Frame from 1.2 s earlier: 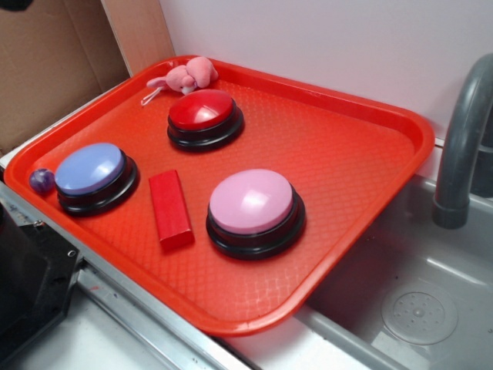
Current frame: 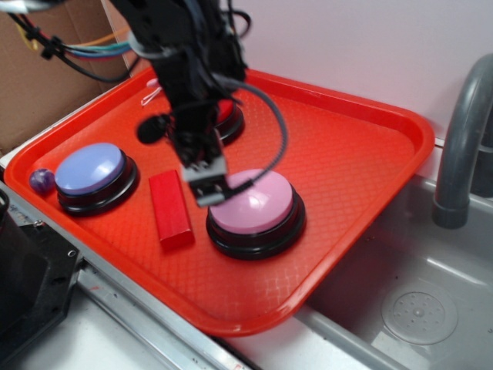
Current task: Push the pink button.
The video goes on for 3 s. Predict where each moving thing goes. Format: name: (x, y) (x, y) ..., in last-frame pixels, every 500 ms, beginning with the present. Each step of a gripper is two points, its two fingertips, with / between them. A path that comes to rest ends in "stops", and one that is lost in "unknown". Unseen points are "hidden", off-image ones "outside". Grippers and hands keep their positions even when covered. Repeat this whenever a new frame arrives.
robot's right gripper: (214, 124)/(224, 184) (268, 177)/(282, 226) (273, 172)/(282, 222) (242, 101)/(250, 146) (213, 73)/(219, 116) (191, 58)/(198, 97) (175, 46)/(186, 85)

